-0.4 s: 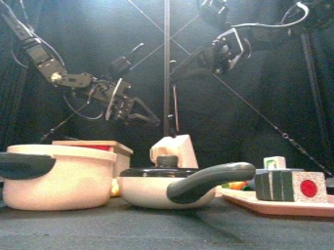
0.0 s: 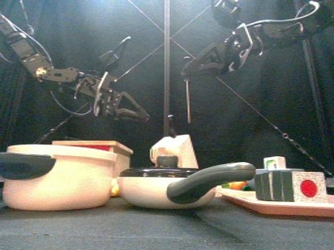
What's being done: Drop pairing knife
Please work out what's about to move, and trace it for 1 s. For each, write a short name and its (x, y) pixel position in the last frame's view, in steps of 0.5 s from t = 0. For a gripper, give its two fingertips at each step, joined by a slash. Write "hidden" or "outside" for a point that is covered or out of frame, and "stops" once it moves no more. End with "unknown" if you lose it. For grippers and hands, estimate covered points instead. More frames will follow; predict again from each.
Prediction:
paring knife with black handle: (188, 89) (202, 121) (214, 158)
left gripper: (147, 120)/(149, 117) (138, 118)/(140, 116) (140, 115)/(141, 112)
right gripper: (183, 73)/(186, 77) (197, 106)/(200, 109) (205, 149)/(209, 151)

